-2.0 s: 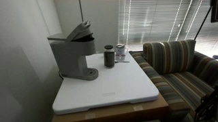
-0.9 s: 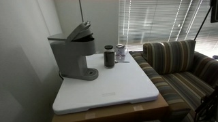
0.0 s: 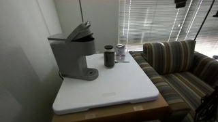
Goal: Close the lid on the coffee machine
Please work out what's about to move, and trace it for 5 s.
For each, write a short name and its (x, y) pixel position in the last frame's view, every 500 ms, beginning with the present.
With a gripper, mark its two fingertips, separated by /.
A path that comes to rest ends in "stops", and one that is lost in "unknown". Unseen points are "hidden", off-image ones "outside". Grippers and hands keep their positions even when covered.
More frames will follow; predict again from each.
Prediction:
gripper: (178, 7)/(179, 1) (148, 8)/(142, 5) (134, 3)/outside outside outside outside (104, 1)/outside (100, 2)/(89, 0) (92, 9)/(85, 9) (86, 11)/(79, 12) (83, 14)/(80, 14)

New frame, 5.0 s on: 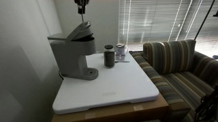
gripper: (83, 14)/(80, 14) (84, 18)/(84, 18) (86, 24)/(86, 24) (90, 26)/(89, 26) (91, 28)/(91, 28) (91, 27)/(91, 27) (90, 21)/(90, 21) (90, 26)/(90, 26) (89, 27)/(89, 27) stops

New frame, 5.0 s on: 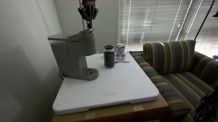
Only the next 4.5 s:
gripper: (90, 28)/(89, 28) (89, 28)/(89, 28) (90, 29)/(90, 29) (92, 36)/(92, 36) (92, 36)/(92, 36) (92, 36)/(92, 36) (92, 36)/(92, 36) (90, 30)/(90, 30) (89, 24)/(88, 24) (91, 23)/(85, 23)

